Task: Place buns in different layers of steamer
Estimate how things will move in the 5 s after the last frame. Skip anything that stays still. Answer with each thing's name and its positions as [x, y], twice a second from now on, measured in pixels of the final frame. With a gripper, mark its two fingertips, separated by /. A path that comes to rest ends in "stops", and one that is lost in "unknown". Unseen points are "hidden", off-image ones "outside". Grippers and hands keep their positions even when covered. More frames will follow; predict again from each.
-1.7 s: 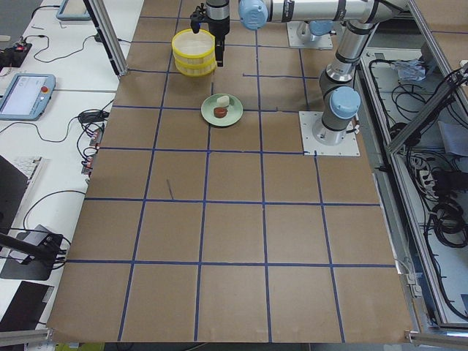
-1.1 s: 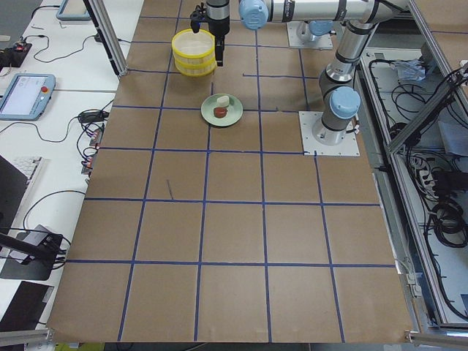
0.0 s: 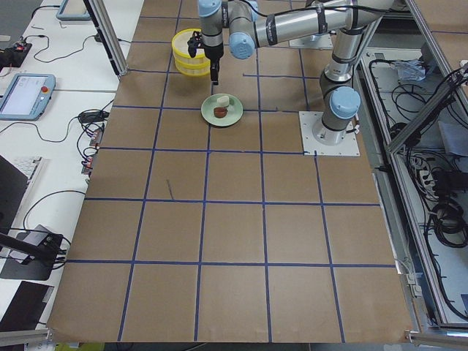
white bun: [223, 101] [223, 101] [223, 101] [224, 100] [222, 97] [215, 91] [208, 85] [202, 75] [198, 60] [192, 51] [190, 54]
yellow steamer layer: [193, 48] [193, 48] [193, 48] [193, 48] [193, 45] [192, 38] [191, 30] [192, 24] [194, 21] stops
right gripper: [215, 85]/[215, 80] [216, 94]/[216, 89] [218, 100]/[218, 95] [220, 102]/[220, 96] [220, 100]/[220, 94] [213, 93]/[213, 87] [206, 86]/[206, 81] [200, 75]/[200, 71] [197, 60]/[197, 56] [191, 51]/[191, 46] [189, 54]/[189, 49]
left gripper: outside outside [198, 23]/[198, 18] [195, 30]/[195, 25] [192, 35]/[192, 30] [193, 26]/[193, 22] [193, 17]/[193, 13] [194, 11]/[194, 8] [196, 8]/[196, 5] stops

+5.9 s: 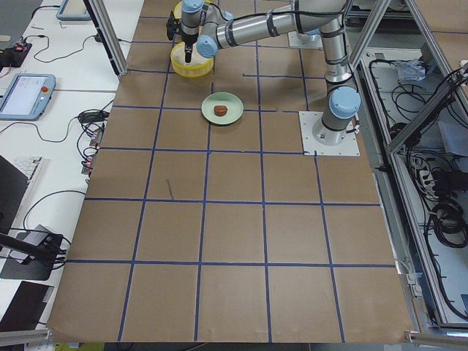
brown bun: [220, 111] [220, 111] [220, 111] [220, 111] [221, 110] [220, 108] [211, 97] [203, 85] [197, 61] [193, 43] [188, 45]
yellow steamer layer: [194, 19] [192, 31] [189, 42] [189, 46] stops
right gripper: [188, 62]/[188, 56] [198, 83]/[198, 77] [208, 104]/[208, 98] [212, 111]/[212, 104] [213, 112]/[214, 105] [213, 111]/[214, 104] [206, 99]/[207, 93] [200, 86]/[200, 81] [195, 61]/[195, 57] [191, 44]/[191, 39] [190, 48]/[190, 42]
left gripper: [196, 6]/[196, 2] [195, 17]/[195, 13] [194, 29]/[194, 25] [194, 33]/[194, 28] [194, 33]/[194, 29] [195, 34]/[195, 29] outside outside outside outside outside

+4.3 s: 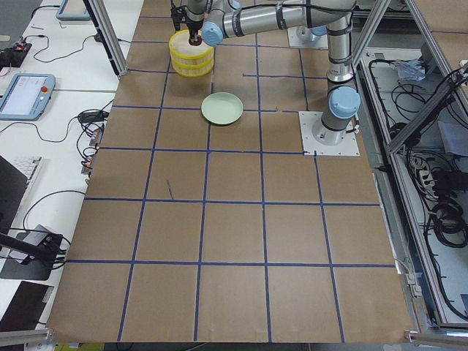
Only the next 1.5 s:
brown bun: [195, 41] [189, 45] [185, 44] [182, 41]
right gripper: [193, 42]/[193, 37] [189, 46]/[189, 41] [192, 49]/[192, 44] [197, 52]/[197, 46]

